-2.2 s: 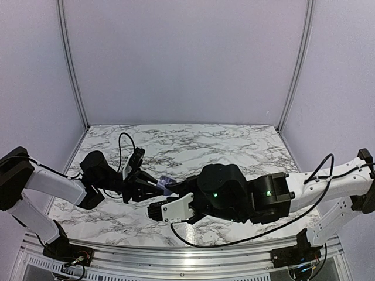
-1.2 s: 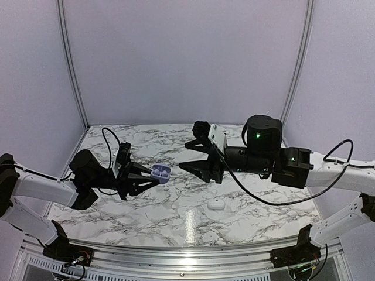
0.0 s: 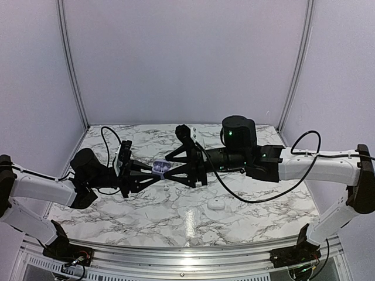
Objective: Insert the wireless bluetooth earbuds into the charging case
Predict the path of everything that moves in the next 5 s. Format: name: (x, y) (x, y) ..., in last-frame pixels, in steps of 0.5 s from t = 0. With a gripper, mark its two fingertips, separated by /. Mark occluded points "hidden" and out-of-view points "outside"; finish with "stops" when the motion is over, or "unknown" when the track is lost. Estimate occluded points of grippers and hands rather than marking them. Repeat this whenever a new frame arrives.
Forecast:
purple charging case: (162, 169) (162, 169) (163, 165) (163, 165) (164, 165) (166, 164) (168, 165) (170, 166) hidden hidden hidden
robot's left gripper: (160, 172)/(159, 177) (161, 171)/(160, 175) (162, 166)/(162, 170) (162, 168)/(162, 173) (162, 168)/(162, 172) (166, 165)/(166, 168) (166, 167)/(166, 169) (167, 167)/(167, 168) (169, 165)/(169, 167) stops
robot's right gripper: (165, 175)/(168, 158) (166, 174)/(167, 159) (168, 187)/(166, 171) (165, 162)/(170, 146) (161, 171)/(164, 156) (164, 165)/(166, 154) (163, 172)/(165, 157) (162, 181)/(166, 156) (164, 178)/(170, 155) (167, 175)/(172, 156) (168, 173)/(173, 156)

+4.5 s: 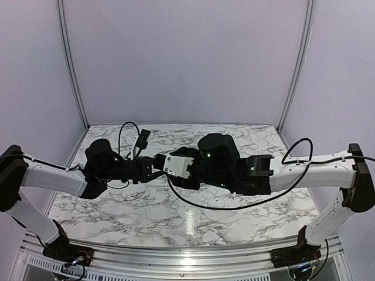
purple charging case: hidden hidden hidden (198, 155) (215, 160) (216, 168) stops
white charging case: (216, 204) (216, 204) (216, 204) (216, 204) (216, 204) (216, 204) (216, 204) (216, 204) (215, 205) (209, 202) (194, 193)
robot's left gripper: (170, 166)/(170, 167) (170, 167)/(170, 167) (167, 157)/(167, 160) (140, 140)/(146, 143) (126, 143)/(135, 141) (128, 148)/(138, 147) (128, 147)/(138, 146) (137, 149)/(146, 152) (139, 150)/(149, 153) (139, 150)/(149, 153) (143, 155)/(153, 168)
robot's right gripper: (168, 175)/(172, 156) (168, 173)/(173, 156) (175, 178)/(179, 162) (194, 160)/(201, 150) (212, 162)/(220, 157) (213, 168)/(220, 164) (212, 165)/(223, 158) (207, 195)/(214, 183) (212, 212)/(221, 199) (211, 210)/(216, 202) (193, 199)/(198, 194)

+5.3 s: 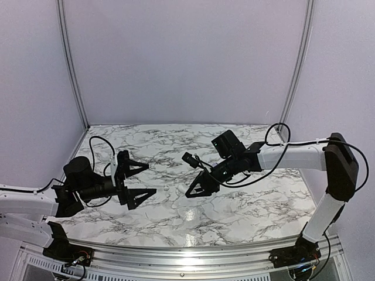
white charging case: (186, 190) (183, 201) (181, 211) (182, 212) (183, 211) (178, 184) (177, 176) (177, 171) stops
robot's left gripper: (148, 167)/(156, 191) (167, 185)/(171, 209) (173, 200)/(172, 218) (177, 208)/(176, 217) (177, 206)/(176, 214) (173, 181)/(174, 187) (171, 174)/(172, 180) (171, 171)/(172, 176) (171, 170)/(172, 175) (171, 165)/(172, 175) (171, 166)/(172, 173)
robot's right gripper: (187, 196)/(190, 192) (186, 208)/(187, 206) (184, 216)/(183, 215) (183, 217)/(182, 216) (188, 189)/(187, 184) (204, 133)/(216, 116) (196, 162)/(197, 145) (184, 181)/(180, 169) (180, 177)/(179, 172) stops

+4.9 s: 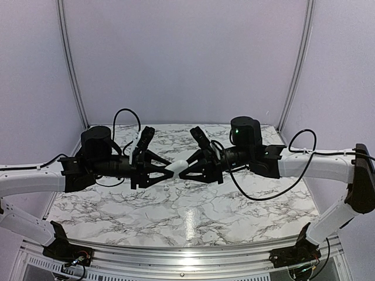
white charging case: (176, 169) (176, 170) (176, 171) (176, 170) (176, 170) (176, 169) (176, 169) (176, 167) (176, 167) (186, 165) (199, 162)
robot's left gripper: (171, 165)/(172, 174) (170, 164)/(171, 170) (172, 167)/(172, 173) (172, 168)/(173, 174) (173, 169)/(173, 174) (173, 168)/(173, 173) (172, 167)/(173, 172) (172, 165)/(173, 171) (165, 156)/(168, 163) (159, 154)/(163, 162) (154, 166)/(160, 170)
robot's right gripper: (180, 176)/(179, 171) (180, 178)/(179, 172) (179, 177)/(178, 171) (179, 176)/(178, 170) (180, 174)/(179, 165) (180, 174)/(179, 164) (179, 175)/(178, 167) (178, 173)/(178, 168) (179, 174)/(178, 168) (192, 169)/(191, 165) (203, 168)/(203, 163)

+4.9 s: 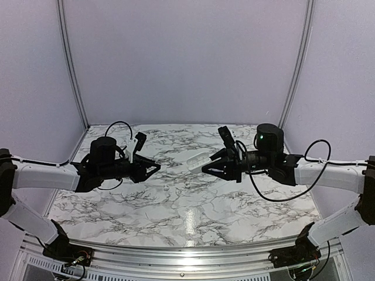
white charging case: (199, 162) (200, 160) (201, 160) (203, 167) (202, 174) (200, 177) stops
robot's left gripper: (154, 163)/(160, 167) (161, 171)/(168, 177) (172, 181)/(176, 187) (166, 175)/(170, 179) (167, 177)/(171, 179) (164, 186)/(168, 188) (161, 185)/(165, 187) (161, 174)/(164, 176) (162, 181)/(164, 184) (163, 185)/(165, 188) (163, 189)/(164, 190)
robot's right gripper: (203, 169)/(203, 164) (205, 166)/(205, 161) (205, 166)/(205, 161) (210, 172)/(209, 166) (206, 182)/(204, 174) stops

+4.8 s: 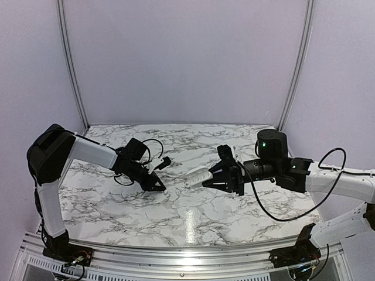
white charging case: (199, 176) (198, 176) (196, 165) (195, 158) (194, 157) (193, 156) stops
white earbud: (166, 192) (164, 194) (170, 167) (177, 156) (182, 156) (184, 154) (186, 153) (187, 153) stops
robot's left gripper: (163, 188)/(164, 190) (161, 191)/(161, 191) (165, 162)/(165, 163) (172, 153)/(172, 153) (178, 156)/(178, 156) (180, 152)/(180, 152) (182, 152)/(182, 152) (183, 151)/(183, 151) (184, 151)/(184, 152) stops
robot's right gripper: (203, 184)/(203, 176) (203, 184)/(202, 176) (200, 173)/(200, 166) (199, 165)/(200, 158) (197, 164)/(198, 158) (196, 163)/(198, 158) (194, 162)/(196, 157) stops

